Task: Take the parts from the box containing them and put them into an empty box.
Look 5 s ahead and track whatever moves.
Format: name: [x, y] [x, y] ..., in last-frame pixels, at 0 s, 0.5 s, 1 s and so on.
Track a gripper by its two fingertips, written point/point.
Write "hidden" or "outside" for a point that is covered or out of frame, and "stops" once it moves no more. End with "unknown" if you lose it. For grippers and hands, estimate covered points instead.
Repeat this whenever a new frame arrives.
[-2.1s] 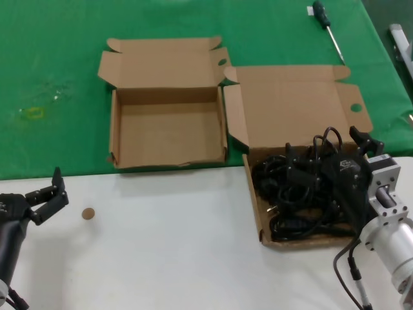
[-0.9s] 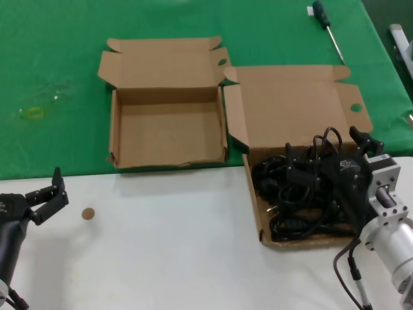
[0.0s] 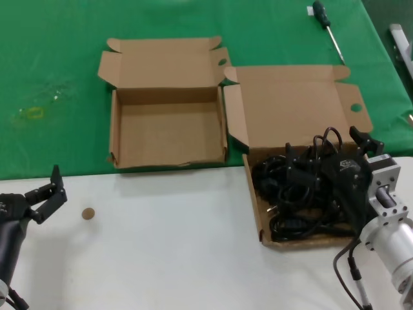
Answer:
bundled black power cord: [306, 173] [306, 173] [306, 173] [306, 173] [306, 173] [306, 173] [306, 173] [306, 173] [309, 165] [312, 131] [269, 112]
robot's left gripper: outside/[57, 167] outside/[51, 165] [11, 162]/[37, 161] [19, 161]/[30, 160] stops
robot's right gripper: [291, 148]/[352, 132] [292, 155]/[352, 137] [299, 158]/[350, 118] [297, 175]/[316, 108] [329, 203]/[310, 140] [329, 190]/[305, 137] [322, 192]/[302, 148] [316, 188]/[304, 164] [316, 178]/[312, 169] [317, 146]/[314, 136] [269, 121]/[267, 111]

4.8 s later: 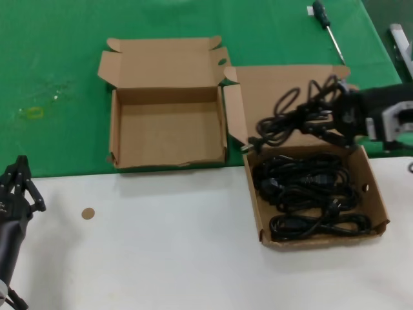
bundled black power cord: [296, 114] [228, 108] [182, 111] [181, 114] [177, 119] [168, 128] stops
robot's left gripper: [22, 160]/[28, 160] [22, 160]/[28, 160] [22, 160]/[28, 160] [22, 160]/[28, 160] [22, 160]/[28, 160] [22, 160]/[28, 160] [22, 160]/[28, 160] [21, 161]/[29, 160] [13, 162]/[36, 161] outside/[47, 163] outside/[56, 167]
robot's right gripper: [295, 126]/[293, 116] [230, 117]/[228, 107] [185, 119]/[183, 110] [179, 125]/[177, 116] [183, 125]/[181, 113] [187, 128]/[183, 101] [204, 131]/[197, 84] [207, 138]/[202, 78] [206, 141]/[217, 79] [213, 142]/[243, 85] [232, 142]/[277, 97]

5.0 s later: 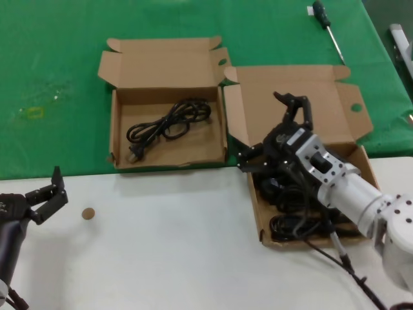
robot's right gripper: [232, 142]/[277, 97] [262, 144]/[318, 114] [291, 147]/[352, 131] stops

